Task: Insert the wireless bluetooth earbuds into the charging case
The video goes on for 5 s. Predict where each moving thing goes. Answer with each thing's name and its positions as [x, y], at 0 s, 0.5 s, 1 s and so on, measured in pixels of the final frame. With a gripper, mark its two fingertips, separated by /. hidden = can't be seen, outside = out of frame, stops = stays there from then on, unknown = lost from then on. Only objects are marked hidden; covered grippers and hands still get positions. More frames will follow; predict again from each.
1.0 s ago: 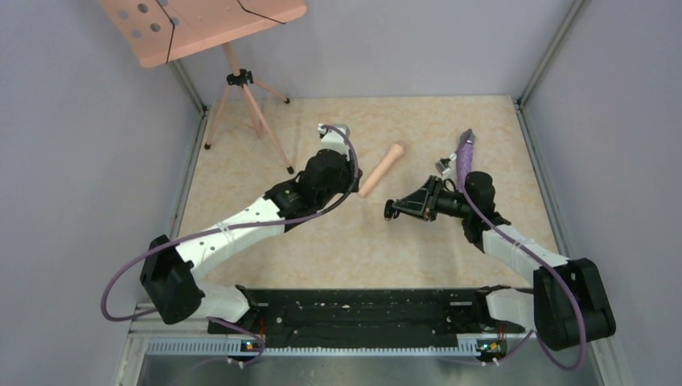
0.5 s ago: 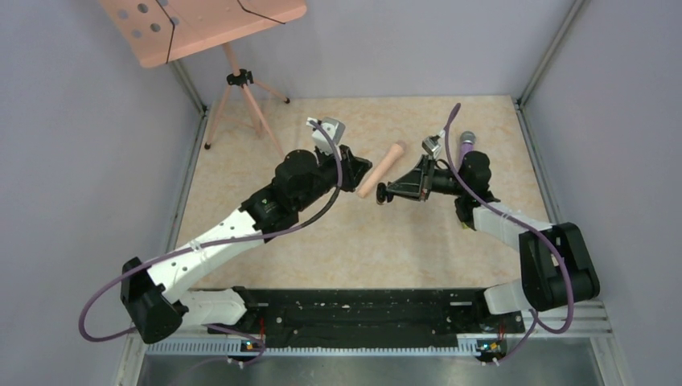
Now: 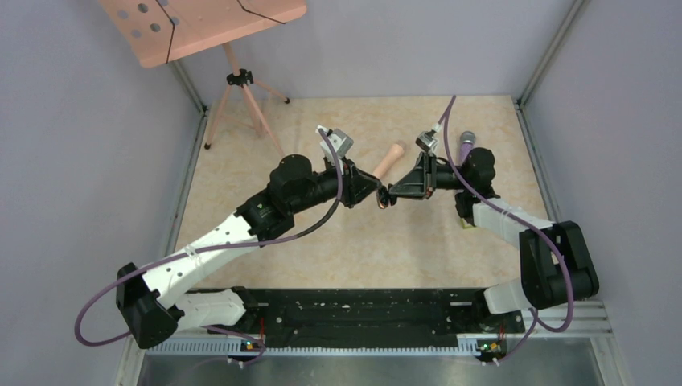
black earbud charging case with blue light: [384, 197] [384, 203] [385, 207] [386, 213] [387, 217] stops
robot's left gripper: [376, 179]/[380, 182] [380, 186]/[384, 189] [383, 191]/[386, 194] [381, 194]/[384, 198] [380, 195]/[382, 200] [381, 197]/[383, 202] [386, 203]/[388, 208] stops
robot's right gripper: [388, 191]/[387, 193] [386, 194]/[386, 197] [387, 198]/[387, 201] [389, 205]/[389, 208] [390, 210]/[390, 213] stops

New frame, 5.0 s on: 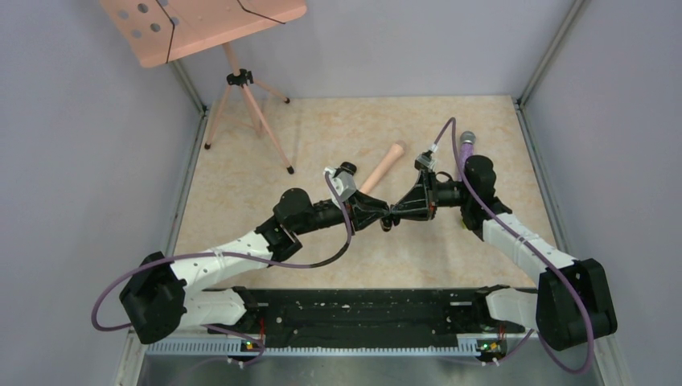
black earbud charging case with blue light: [387, 221] [388, 222] [388, 223] [388, 223] [388, 224] [383, 223] [373, 220] [372, 229] [376, 235] stops
robot's left gripper: [388, 206]/[389, 211] [387, 204]/[391, 214] [384, 201]/[391, 217] [384, 203]/[390, 216] [381, 199]/[393, 218] [379, 193]/[394, 219] [343, 179]/[371, 191] [308, 178]/[338, 179] [309, 181]/[339, 182] [312, 183]/[342, 184] [301, 189]/[332, 186]
robot's right gripper: [390, 211]/[390, 214] [390, 212]/[390, 214] [391, 215]/[391, 217] [390, 215]/[390, 217] [391, 216]/[391, 218] [389, 215]/[389, 218] [375, 213]/[377, 216] [371, 223]/[373, 225] [377, 231]/[380, 233] [379, 231]/[388, 236] [388, 225]/[402, 230]

